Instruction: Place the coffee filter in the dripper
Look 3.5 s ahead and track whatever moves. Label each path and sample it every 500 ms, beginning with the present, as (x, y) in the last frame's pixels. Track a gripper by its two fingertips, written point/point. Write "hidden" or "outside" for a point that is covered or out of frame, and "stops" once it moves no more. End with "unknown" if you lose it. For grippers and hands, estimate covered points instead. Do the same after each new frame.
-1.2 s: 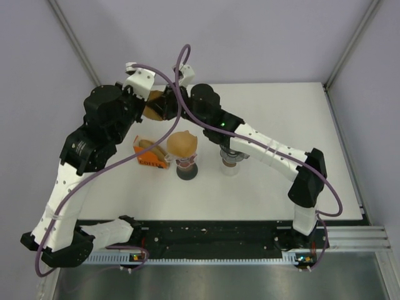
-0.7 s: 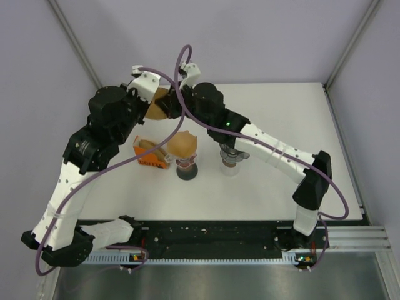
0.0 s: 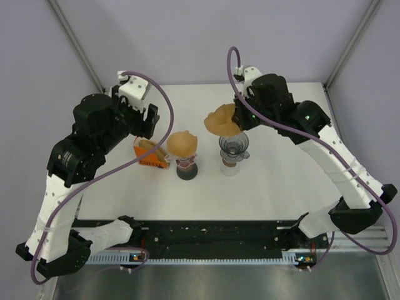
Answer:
brown paper coffee filter: (223, 121) (229, 133) (233, 137) stops
robot's left gripper: (139, 105)/(158, 115) (142, 111)/(160, 121) (142, 111)/(160, 121) (142, 111)/(160, 121) (142, 113)/(160, 122) (123, 113)/(144, 118) (95, 122)/(115, 118) (104, 141)/(123, 137)
robot's right gripper: (233, 118)/(234, 118) (239, 137)/(241, 136) (236, 138)/(245, 134) (239, 125)/(243, 123) (233, 144)/(234, 144) (229, 130)/(248, 120) (284, 100)/(308, 104) (277, 129)/(298, 133)

